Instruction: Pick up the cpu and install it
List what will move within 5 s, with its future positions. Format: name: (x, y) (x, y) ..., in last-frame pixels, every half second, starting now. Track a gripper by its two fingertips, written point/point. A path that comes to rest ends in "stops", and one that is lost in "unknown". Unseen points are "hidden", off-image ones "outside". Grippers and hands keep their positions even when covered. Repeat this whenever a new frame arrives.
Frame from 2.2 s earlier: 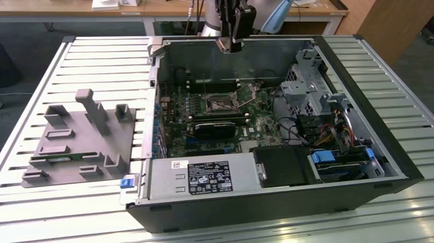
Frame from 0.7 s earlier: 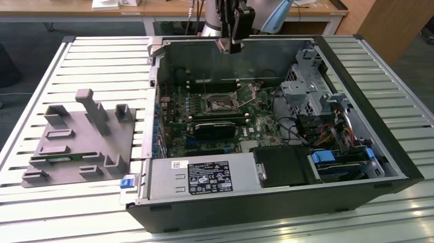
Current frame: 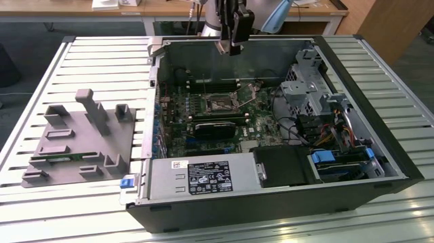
square silver CPU: (228, 47) (228, 49) (228, 50) (228, 51) (228, 52) (228, 53) (228, 53) (228, 54) stops
gripper: (233, 68)/(226, 55) (232, 70)/(226, 57) (232, 71)/(226, 58) (232, 72)/(226, 59) (232, 73)/(226, 59) (232, 74)/(226, 60) (232, 74)/(226, 61) stops

